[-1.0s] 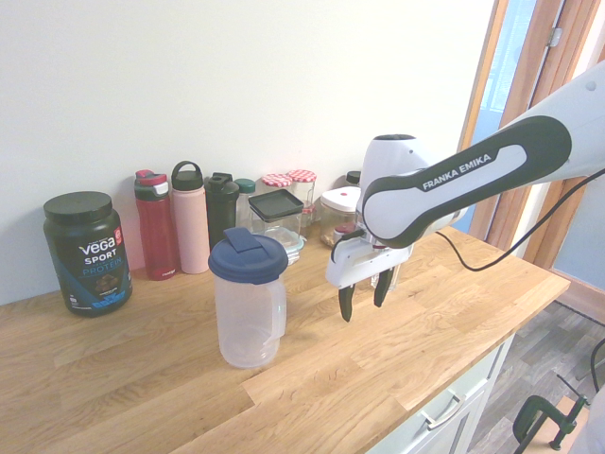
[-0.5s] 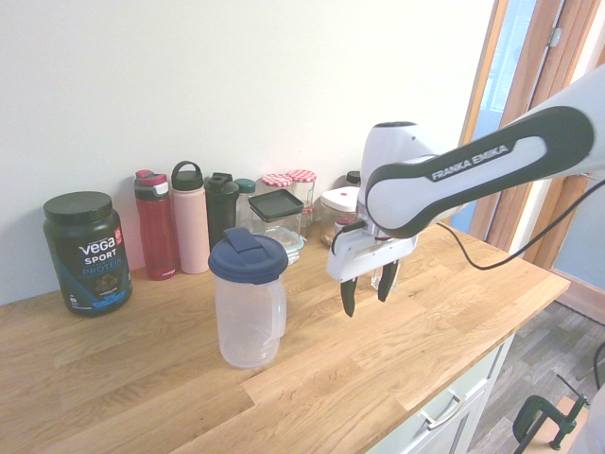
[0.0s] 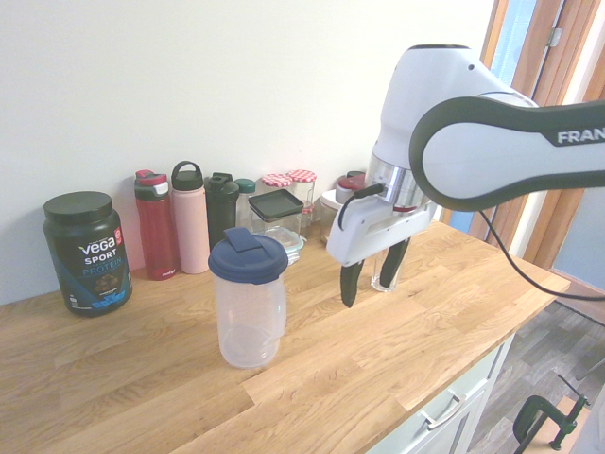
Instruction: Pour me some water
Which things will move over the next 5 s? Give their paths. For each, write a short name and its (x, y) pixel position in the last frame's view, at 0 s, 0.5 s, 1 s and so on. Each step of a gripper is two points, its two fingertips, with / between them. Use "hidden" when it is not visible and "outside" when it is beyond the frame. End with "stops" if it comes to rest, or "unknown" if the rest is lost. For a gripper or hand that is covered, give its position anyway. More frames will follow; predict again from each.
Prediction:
clear pitcher with blue lid: (249, 298) (249, 298) (249, 298) (249, 298) (255, 294) (281, 281) (365, 270) (457, 271) (493, 260) (480, 242) (473, 226)
robot gripper: (349, 306)/(385, 288) (286, 328)/(327, 304) (255, 324)/(295, 306) (258, 318)/(285, 305) (273, 311)/(288, 302) (306, 296)/(319, 288) (399, 275)/(406, 269) (497, 269)/(496, 265) (531, 255)/(527, 249) (515, 230)/(511, 226) (501, 209)/(497, 205)

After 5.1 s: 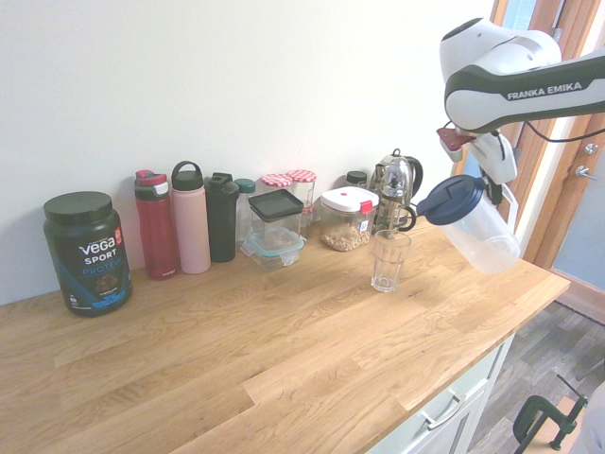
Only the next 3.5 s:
clear pitcher with blue lid: (472, 222) (466, 226) (462, 222) (483, 223) (495, 235) (479, 249) (378, 272) (280, 286)
robot gripper: (497, 204)/(493, 201) (489, 205)/(486, 201) (485, 203)/(482, 199) (512, 208)/(509, 204) (530, 226)/(527, 222) (517, 247)/(517, 243) (409, 283)/(417, 277) (302, 304)/(317, 295)

